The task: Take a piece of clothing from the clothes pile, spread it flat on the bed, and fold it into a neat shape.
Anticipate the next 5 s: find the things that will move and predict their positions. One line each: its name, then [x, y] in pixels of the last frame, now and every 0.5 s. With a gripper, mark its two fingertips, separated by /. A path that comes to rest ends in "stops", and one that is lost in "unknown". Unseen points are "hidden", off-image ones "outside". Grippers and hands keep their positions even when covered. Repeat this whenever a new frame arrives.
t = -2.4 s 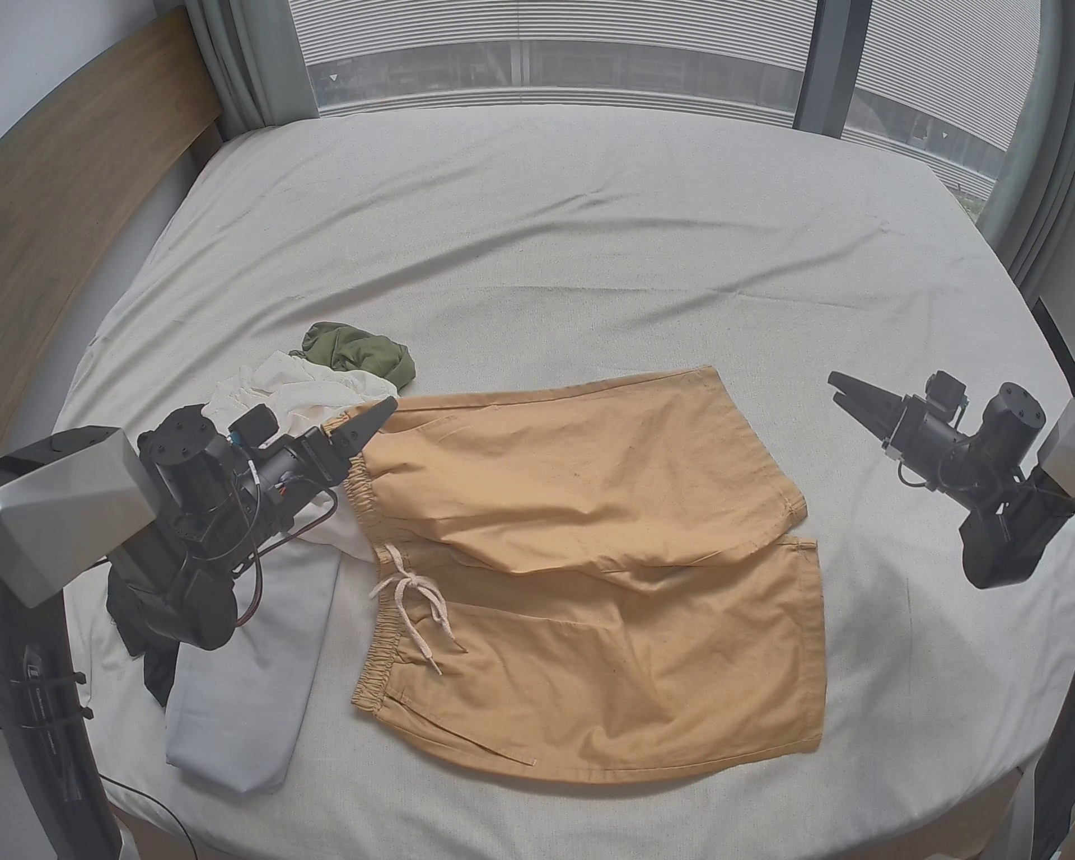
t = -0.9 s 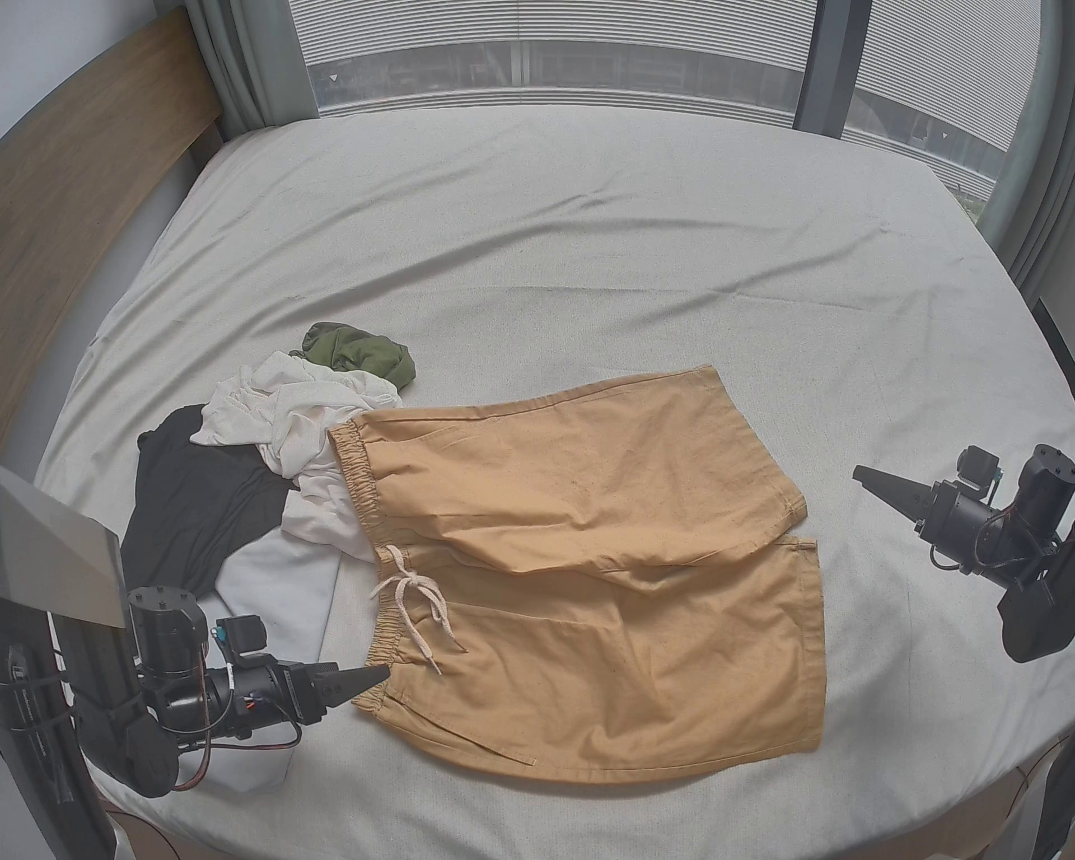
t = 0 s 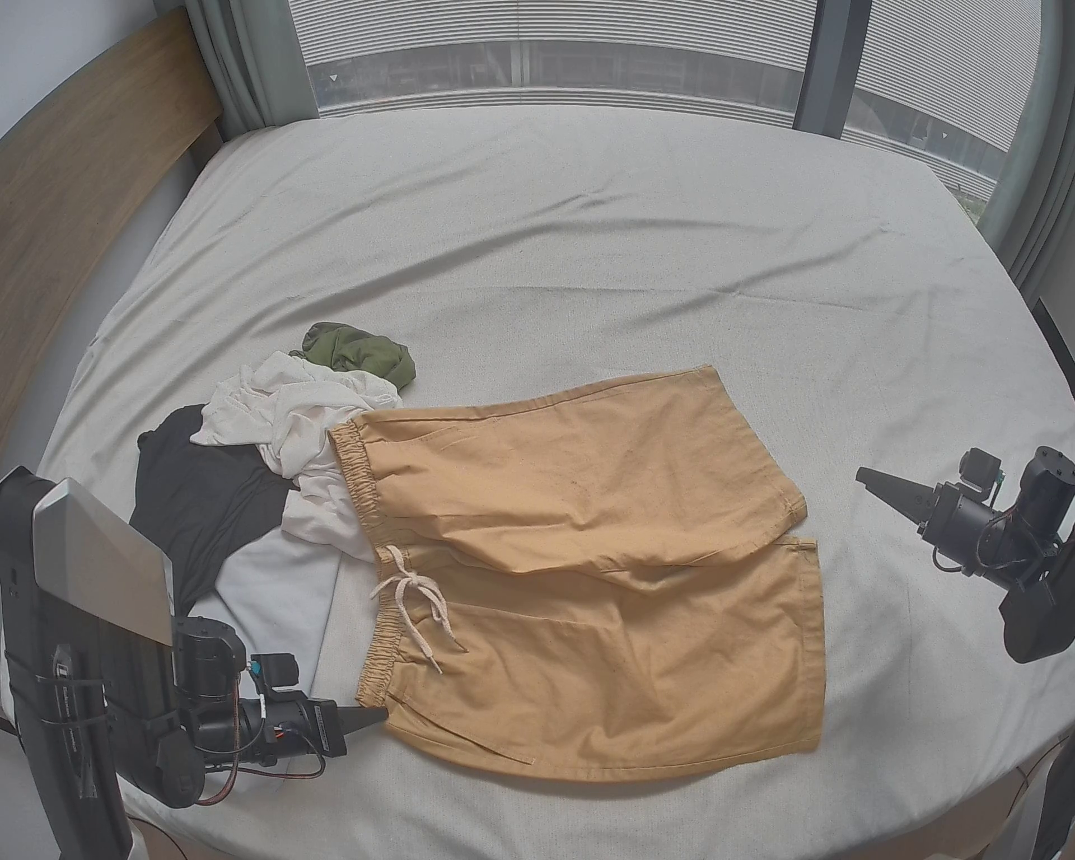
robot's left gripper: [381, 712]/[384, 712] [373, 729]/[377, 729] [364, 728]/[368, 728] [372, 735]/[375, 736] [376, 735]/[379, 736] [376, 733]/[379, 734] [377, 733]/[380, 734] [371, 718]/[375, 719] [371, 738]/[374, 738] [379, 739]/[382, 740] [383, 743]/[386, 743]
robot's right gripper: [862, 471]/[871, 482] [841, 532]/[857, 534] [811, 653]/[835, 635] [799, 730]/[825, 710] [791, 750]/[818, 732] [780, 764]/[810, 745] [788, 755]/[792, 752] [811, 757]/[813, 756] [819, 760]/[820, 760] [814, 766]/[817, 765] [789, 765]/[823, 751]

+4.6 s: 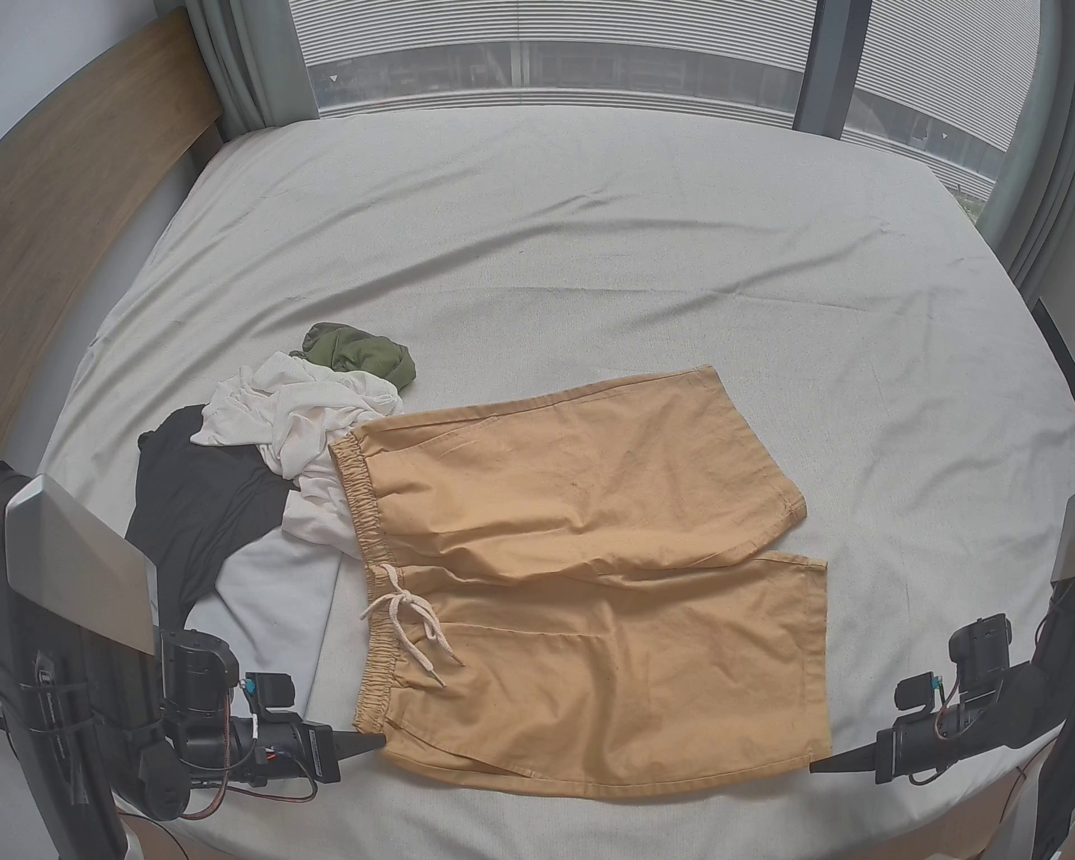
tan drawstring shorts: [591, 588] [591, 588] [591, 588] [591, 588] [591, 598] [588, 622] [586, 633] [581, 611] [582, 580] [584, 548] [580, 527]
robot's left gripper: [380, 740]/[384, 741] [384, 742]/[387, 743] [385, 742]/[389, 742] [383, 724]/[386, 725] [370, 756]/[374, 756] [354, 799]/[357, 800] [349, 801]/[352, 802] [347, 722]/[350, 723] [341, 653]/[344, 654] [337, 621]/[340, 620] [325, 588]/[328, 587]
robot's right gripper: [811, 764]/[819, 761] [788, 768]/[821, 755] [781, 761]/[805, 751] [796, 764]/[798, 763] [811, 775]/[813, 774] [820, 799]/[822, 798] [830, 795]/[832, 794] [834, 698]/[835, 697] [828, 537]/[830, 537] [813, 452]/[815, 453] [779, 402]/[781, 403]

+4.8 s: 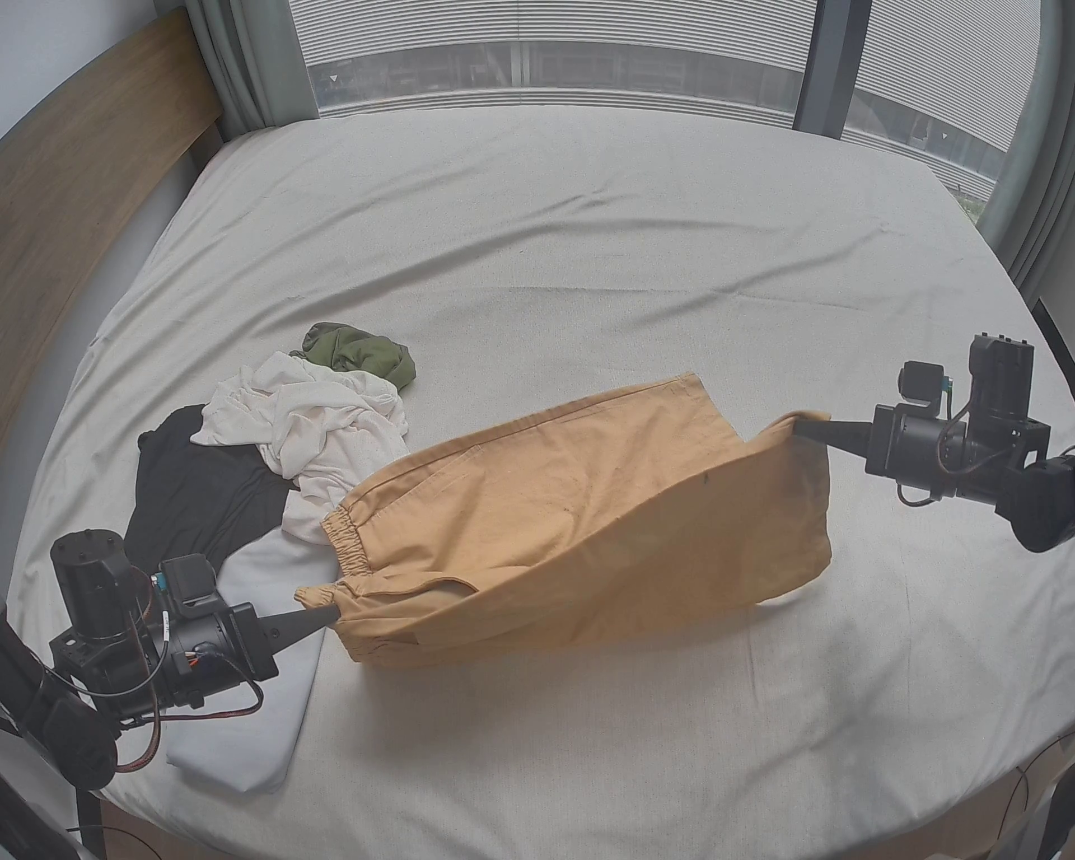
tan drawstring shorts: [584, 529] [574, 524] [573, 523] [571, 523] [568, 522] stops
robot's left gripper: [331, 607]/[333, 606] [323, 565]/[326, 564] [326, 561]/[328, 560] [326, 541]/[329, 539] [322, 533]/[325, 531] [293, 528]/[328, 490] [297, 524]/[331, 485] [340, 563]/[384, 538] [347, 575]/[394, 555] stops
robot's right gripper: [794, 418]/[796, 418] [766, 392]/[768, 393] [750, 376]/[752, 377] [735, 377]/[737, 378] [726, 377]/[729, 378] [709, 375]/[749, 389] [733, 455]/[772, 475] [757, 508]/[795, 527] [749, 525]/[788, 544] [732, 498]/[766, 523] [720, 492]/[748, 519]

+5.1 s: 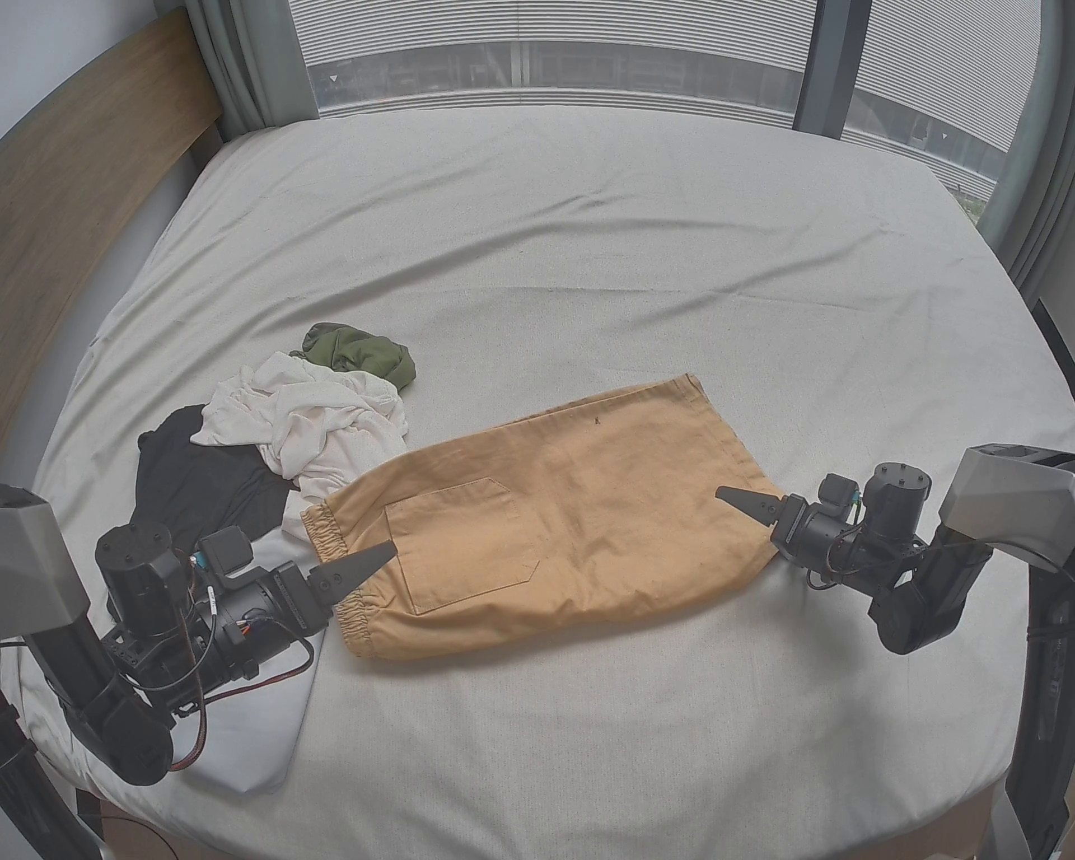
tan drawstring shorts: [561, 522] [561, 522] [580, 545] [599, 567] [618, 590] [652, 601] stops
robot's left gripper: [345, 570]/[391, 549] [345, 570]/[391, 548] [346, 569]/[391, 547] [346, 569]/[391, 547] [347, 571]/[393, 549] [348, 574]/[394, 553] [354, 588]/[401, 568] [360, 598]/[408, 578] [366, 603]/[416, 586] [352, 597]/[403, 600] [343, 596]/[394, 598]
robot's right gripper: [720, 495]/[748, 521] [728, 521]/[730, 522] [737, 541]/[738, 542] [761, 607]/[763, 608] [806, 655]/[808, 655] [839, 651]/[841, 651] [843, 655]/[846, 656] [835, 645]/[875, 655] [902, 555]/[937, 572] [849, 431]/[880, 438] [845, 404]/[873, 410]

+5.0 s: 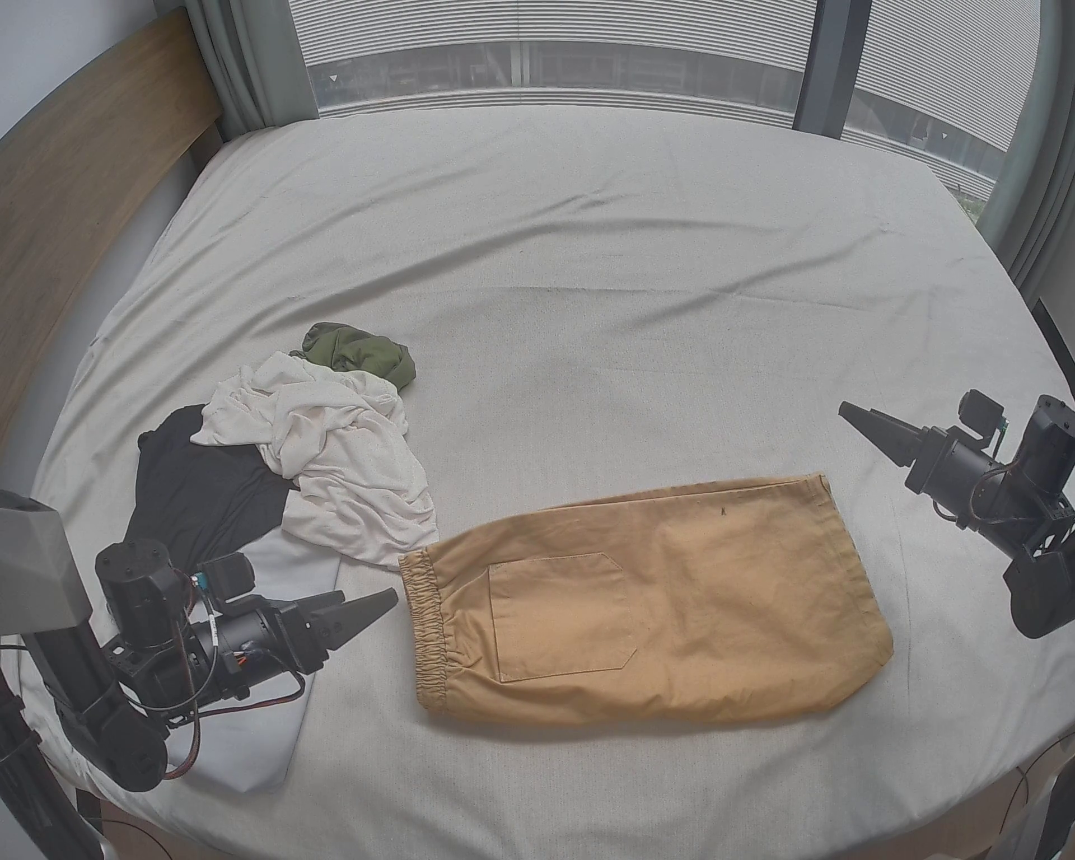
tan drawstring shorts: [653, 606] [653, 606] [653, 606] [653, 606] [653, 606] [650, 604] [623, 610] [580, 620] [531, 627] [518, 633] [544, 635]
robot's left gripper: [343, 596]/[394, 598] [382, 627]/[434, 629] [401, 645]/[454, 647] [436, 637]/[489, 637] [459, 636]/[513, 636] [477, 630]/[483, 629] [440, 635]/[448, 634] [387, 641]/[394, 639] [328, 647]/[333, 645] [319, 643]/[324, 641] [397, 625]/[402, 625]
robot's right gripper: [845, 404]/[873, 410] [841, 415]/[870, 421] [839, 423]/[868, 429] [838, 426]/[867, 432] [837, 429]/[865, 435] [836, 432]/[865, 438] [834, 440]/[863, 445] [831, 446]/[860, 451] [822, 454]/[851, 458] stops

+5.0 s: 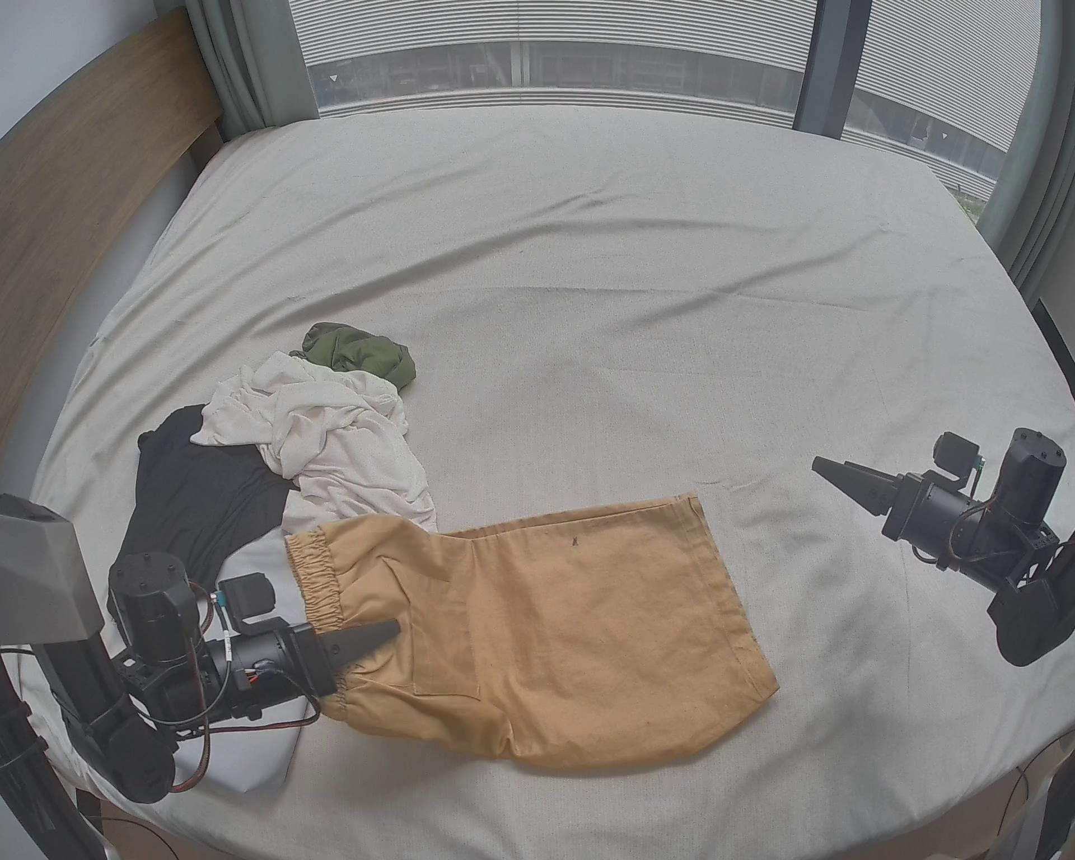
tan drawstring shorts: [544, 635] [586, 628] [610, 628] [618, 630] [624, 632] [626, 634] [629, 635] stops
robot's left gripper: [397, 625]/[402, 625] [501, 604]/[509, 606] [579, 601]/[587, 602] [639, 607]/[647, 609] [664, 620]/[672, 621] [674, 625]/[682, 626] [653, 620]/[704, 626] [632, 616]/[695, 622] [497, 598]/[560, 612] [372, 561]/[431, 587] [354, 576]/[410, 606]
robot's right gripper: [818, 459]/[848, 462] [817, 459]/[847, 462] [816, 459]/[846, 461] [815, 459]/[845, 462] [815, 459]/[845, 462] [814, 459]/[844, 462] [815, 458]/[845, 461] [815, 460]/[845, 462] [801, 482]/[831, 483] [793, 506]/[824, 505] [780, 548]/[816, 535]

